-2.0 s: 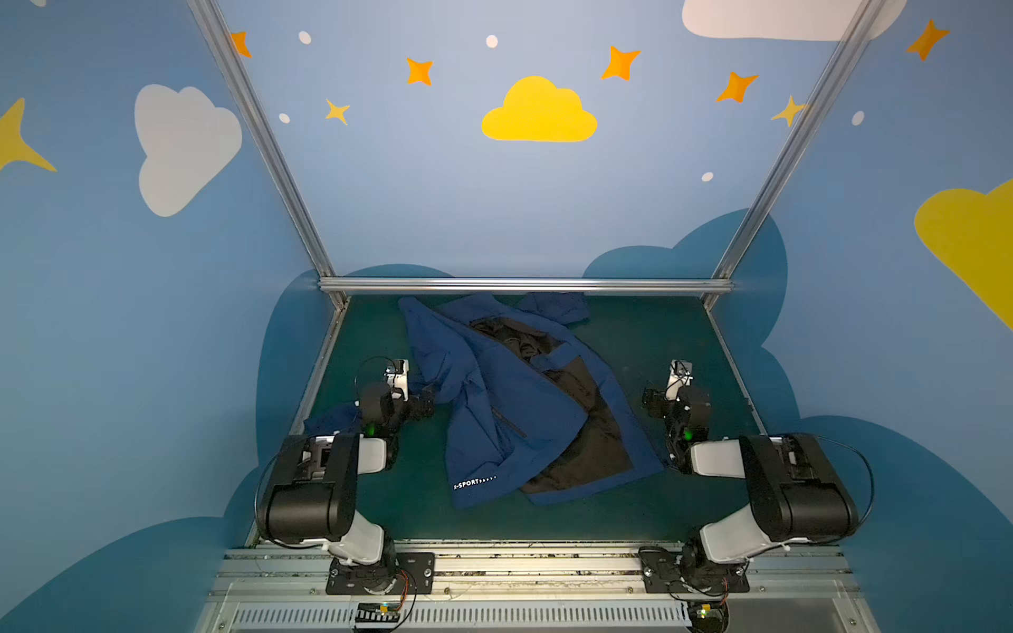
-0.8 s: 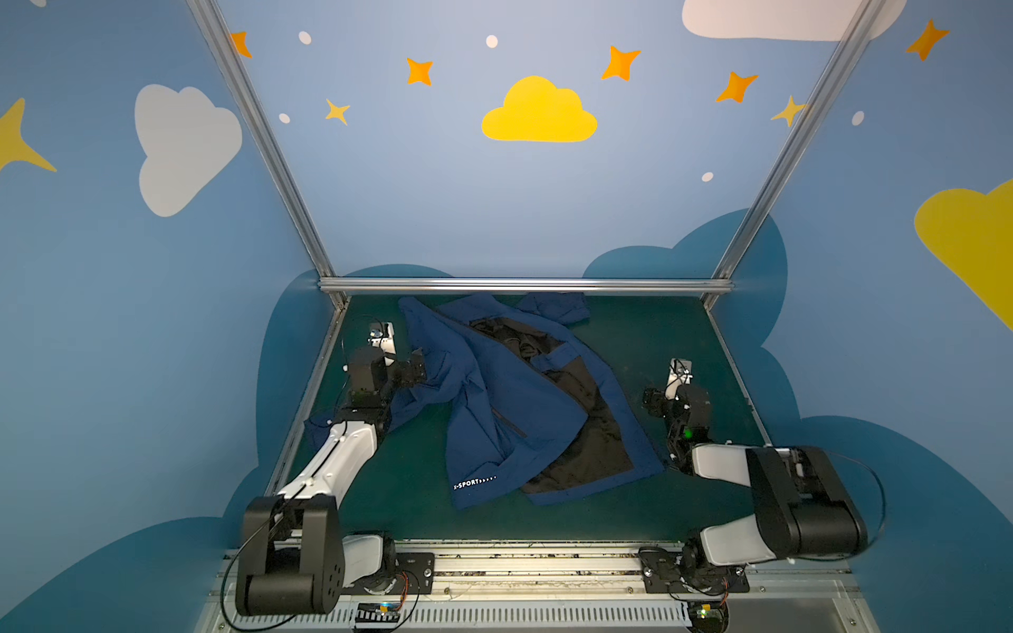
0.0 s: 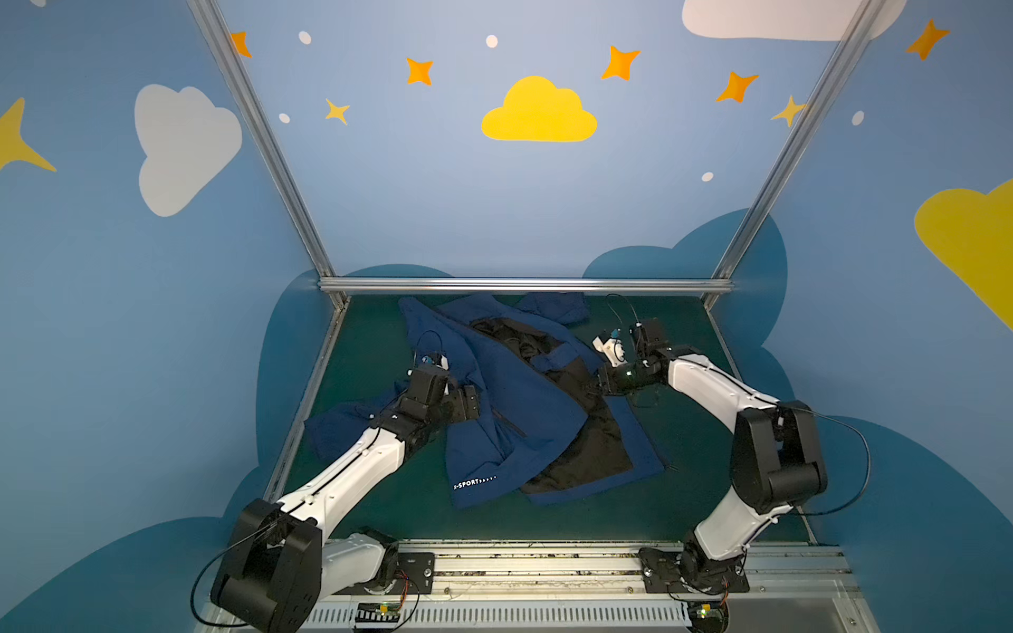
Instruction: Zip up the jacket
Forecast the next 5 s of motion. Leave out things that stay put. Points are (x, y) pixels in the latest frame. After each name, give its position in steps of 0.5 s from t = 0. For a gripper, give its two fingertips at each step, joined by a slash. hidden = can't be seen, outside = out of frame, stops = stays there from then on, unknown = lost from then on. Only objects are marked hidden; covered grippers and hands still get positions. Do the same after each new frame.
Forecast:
left gripper: (478, 394)/(478, 411) (480, 397)/(480, 415) (480, 397)/(480, 415) (479, 399)/(479, 417) (477, 401)/(478, 420) (475, 406)/(477, 425) (484, 409)/(485, 427) (483, 402)/(488, 415) (433, 397)/(440, 408) (452, 401)/(459, 410) (466, 387)/(471, 395)
right gripper: (597, 377)/(603, 394) (579, 377)/(587, 394) (564, 388)/(575, 404) (563, 386)/(575, 401) (558, 392)/(568, 405) (554, 396)/(561, 403) (550, 391)/(553, 395) (515, 391)/(518, 396) (447, 370)/(447, 377) (441, 361)/(441, 368) (439, 362)/(439, 369)

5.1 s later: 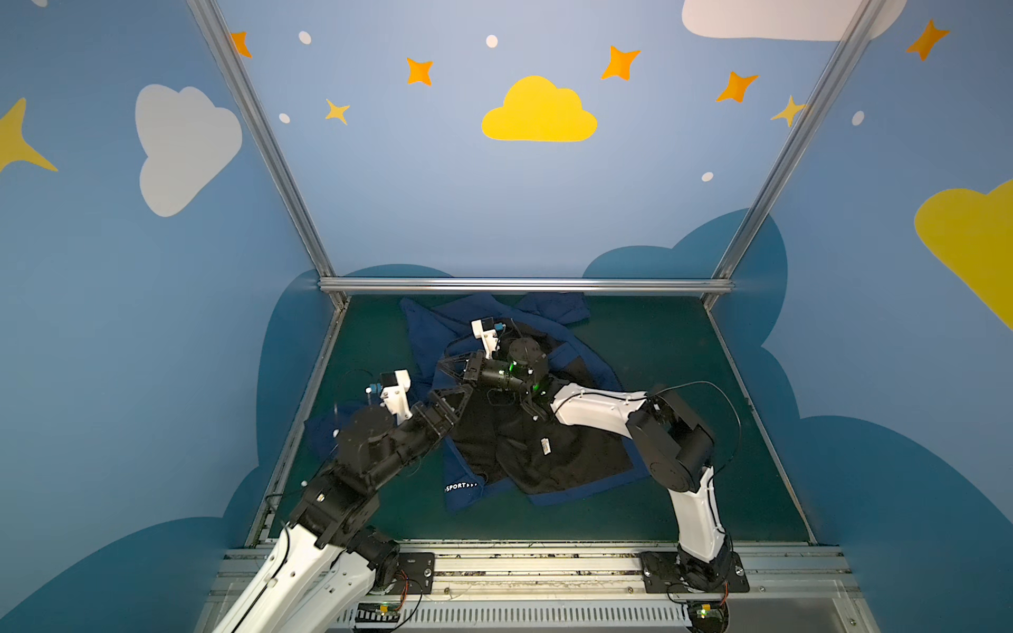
left gripper: (469, 385)/(473, 392) (461, 387)/(466, 395) (454, 389)/(459, 397) (448, 391)/(453, 399) (448, 394)/(452, 401) (448, 395)/(451, 402) (449, 395)/(452, 401) stops
right gripper: (438, 362)/(438, 369) (441, 362)/(441, 369) (444, 362)/(444, 369) (447, 363)/(447, 369) (453, 365)/(453, 371) (457, 367)/(457, 373) (460, 370)/(460, 376) (463, 373)/(463, 379) (468, 375)/(468, 381) stops

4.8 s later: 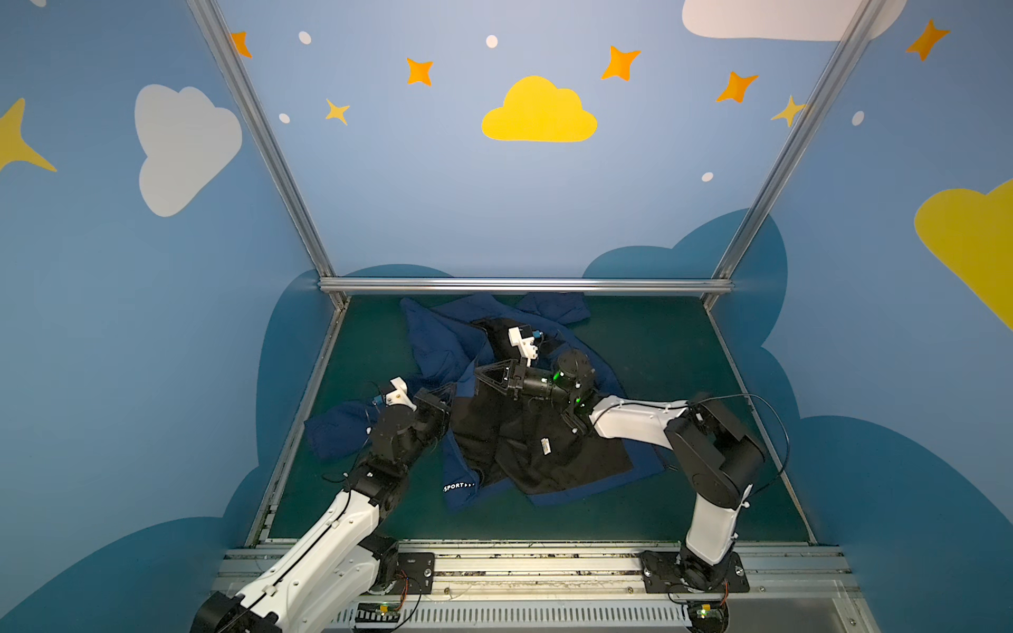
right gripper: (475, 369)/(475, 375) (471, 371)/(471, 378) (468, 374)/(468, 381) (465, 375)/(465, 385) (464, 376)/(465, 389) (462, 375)/(464, 389) (517, 360)/(521, 375) (613, 392)/(622, 408) (616, 392)/(622, 405) (611, 389)/(616, 396) (611, 392)/(615, 397)

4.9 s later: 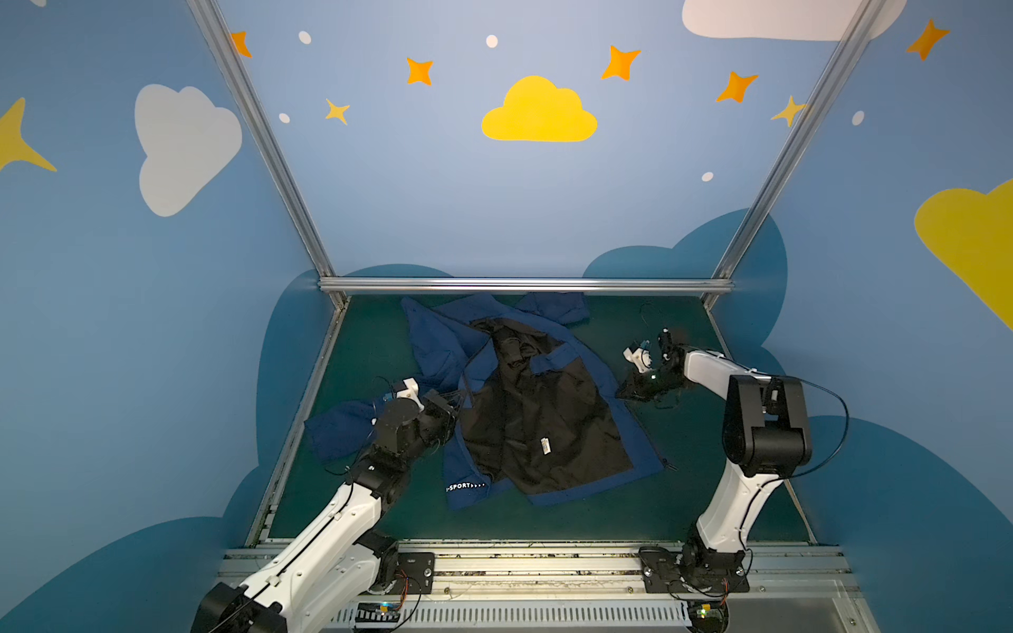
navy blue jacket: (505, 399) (499, 404) (483, 406) (478, 399) (484, 384) stops
left gripper: (459, 404)/(461, 410) (447, 409)/(450, 415) (437, 421)/(441, 427) (440, 419)/(442, 426) (455, 403)/(456, 409) stops
right gripper: (614, 391)/(617, 396) (591, 401)/(594, 406) (533, 433)/(536, 437) (515, 429)/(519, 434) (544, 384)/(548, 390) (573, 434)/(577, 449) (572, 450)/(577, 466) (569, 462)/(575, 478) (571, 461)/(577, 475) stops

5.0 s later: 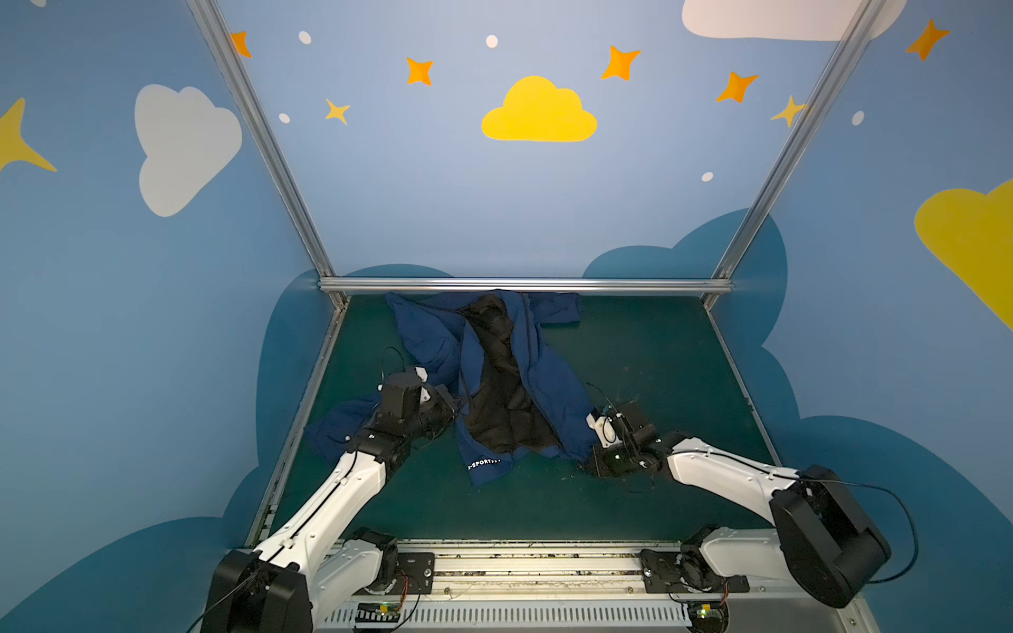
left gripper: (456, 404)/(456, 410) (472, 387)/(474, 393) (489, 371)/(490, 377) (495, 376)/(497, 383) (498, 387)/(500, 394) stops
right gripper: (578, 464)/(581, 470) (576, 445)/(577, 451) (571, 416)/(571, 422) (586, 451)/(588, 458) (594, 483)/(601, 492) (588, 483)/(596, 494) stops

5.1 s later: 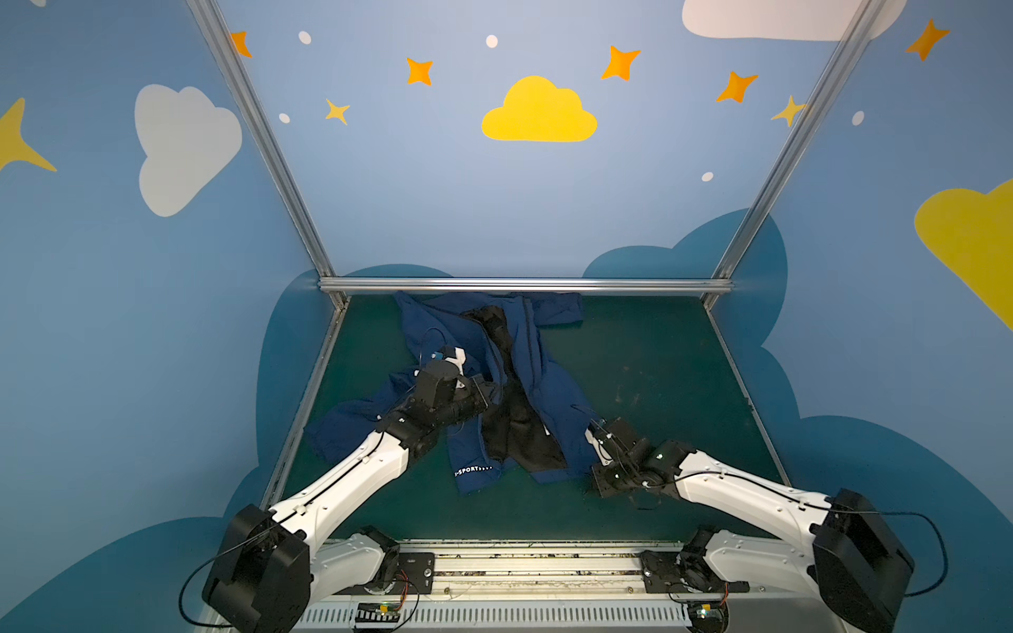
navy blue jacket: (480, 391) (480, 391) (480, 391) (478, 390) (473, 384) (478, 377) (494, 385) (509, 383) stops
left gripper: (495, 388)/(497, 394) (495, 389)/(496, 395) (494, 389)/(495, 396) (505, 382)/(507, 388) (514, 354)/(517, 360) (521, 315)/(524, 320) (538, 294)/(541, 299) (540, 283)/(543, 288) (544, 273)/(547, 278) stops
right gripper: (587, 481)/(592, 491) (587, 480)/(591, 488) (588, 478)/(591, 484) (572, 437)/(573, 443) (544, 368)/(543, 373) (549, 328)/(548, 332) (560, 299)/(557, 304) (566, 294)/(563, 298) (569, 291)/(566, 296) stops

